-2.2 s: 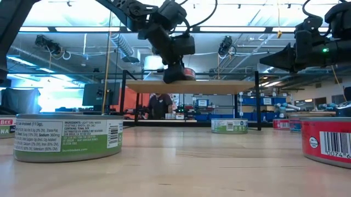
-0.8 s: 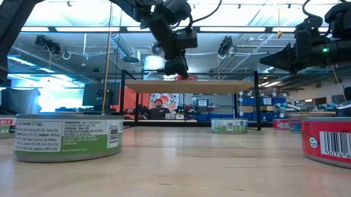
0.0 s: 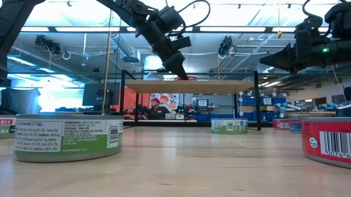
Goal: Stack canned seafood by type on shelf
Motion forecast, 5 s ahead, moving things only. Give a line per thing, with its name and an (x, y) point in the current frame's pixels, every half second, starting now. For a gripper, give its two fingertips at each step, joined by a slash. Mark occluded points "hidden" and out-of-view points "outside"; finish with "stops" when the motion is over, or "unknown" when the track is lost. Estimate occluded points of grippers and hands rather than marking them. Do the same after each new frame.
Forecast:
robot's left gripper: (187, 79)/(187, 79) (186, 79)/(186, 79) (188, 72)/(188, 72) (188, 56)/(188, 56) (165, 41)/(166, 41) (154, 46)/(154, 46) (154, 40)/(154, 40) (154, 43)/(154, 42) (152, 55)/(152, 55) (146, 60)/(146, 60) (140, 59)/(140, 58)

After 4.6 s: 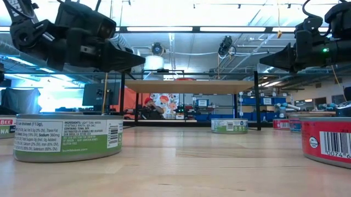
robot's left gripper: (144, 60)/(143, 60) (141, 56)/(140, 56) (141, 53)/(141, 53) (143, 54)/(142, 54) stops
robot's right gripper: (259, 61)/(259, 62) (259, 61)/(259, 62) (259, 52)/(259, 53) (259, 72)/(259, 72) (279, 84)/(279, 84) (305, 108)/(307, 108) (308, 117)/(309, 114) (303, 105)/(304, 102) (309, 120)/(311, 118) (303, 111)/(304, 110) (320, 113)/(320, 113)

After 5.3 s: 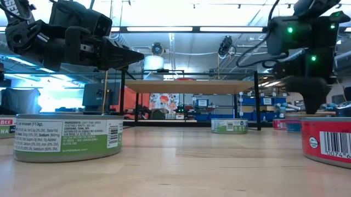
blue seafood can: (308, 123) (304, 123) (299, 124) (285, 124) (271, 124) (265, 124) (264, 124) (264, 124) (253, 117) (221, 102) (204, 102)
green tuna can: (229, 126) (229, 126) (229, 126) (228, 126) (227, 126) (227, 126) (227, 126) (226, 126) (221, 126) (218, 126) (218, 126)
robot's right gripper: (312, 118)/(312, 118) (291, 97)/(291, 97) (308, 94)/(308, 94) (325, 114)/(325, 114) (286, 111)/(287, 111) (277, 119)/(275, 118) (267, 112)/(266, 109) (271, 121)/(269, 119) (258, 105)/(258, 105) (218, 76)/(218, 76) (204, 76)/(204, 76)

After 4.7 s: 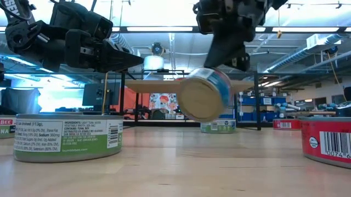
blue seafood can: (205, 95) (203, 107) (194, 113) (191, 113) (193, 113) (194, 113) (194, 114) (195, 114) (194, 114) (194, 104) (199, 57)
robot's right gripper: (205, 68)/(206, 68) (209, 84)/(209, 85) (211, 90)/(215, 97) (196, 59)/(203, 76) (199, 89)/(207, 94) (192, 89)/(206, 94) (206, 98)/(216, 98) (195, 94)/(199, 91) (201, 104)/(202, 100) (197, 100)/(198, 97) (202, 50)/(202, 45)

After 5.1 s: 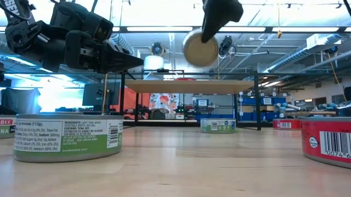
blue seafood can: (200, 48) (210, 52) (212, 67) (216, 77) stops
robot's left gripper: (142, 62)/(142, 62) (142, 62)/(142, 62) (142, 62)/(142, 62) (142, 63)/(142, 63) (142, 63)/(142, 63) (142, 63)/(142, 63) (144, 65)/(144, 64) (148, 71)/(148, 71) stops
robot's right gripper: (204, 42)/(204, 35) (214, 50)/(213, 41) (214, 63)/(212, 55) (216, 76)/(214, 69) (216, 80)/(214, 70) (218, 82)/(216, 72) (216, 66)/(218, 59) (185, 60)/(186, 60) (174, 58)/(174, 58) (169, 52)/(170, 52) (168, 51)/(168, 51)

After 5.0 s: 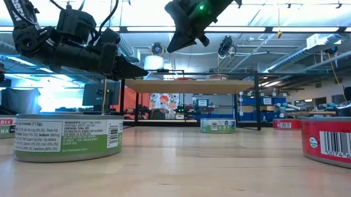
gold-rimmed seafood can: (70, 125) (70, 125) (70, 125) (70, 125) (70, 125) (70, 125) (70, 125) (70, 125) (67, 125) (45, 123) (24, 123)
robot's left gripper: (147, 73)/(147, 73) (147, 73)/(147, 73) (147, 73)/(147, 73) (147, 73)/(147, 73) (149, 62)/(149, 62) (153, 49)/(153, 49) (142, 70)/(141, 69) (90, 91)/(90, 91) (84, 105)/(84, 105) (70, 114)/(70, 114) (74, 106)/(74, 106)
robot's right gripper: (168, 51)/(168, 51) (168, 51)/(168, 51) (166, 49)/(167, 49) (164, 46)/(165, 46) (163, 52)/(163, 52) (165, 53)/(166, 53) (175, 44)/(175, 44) stops

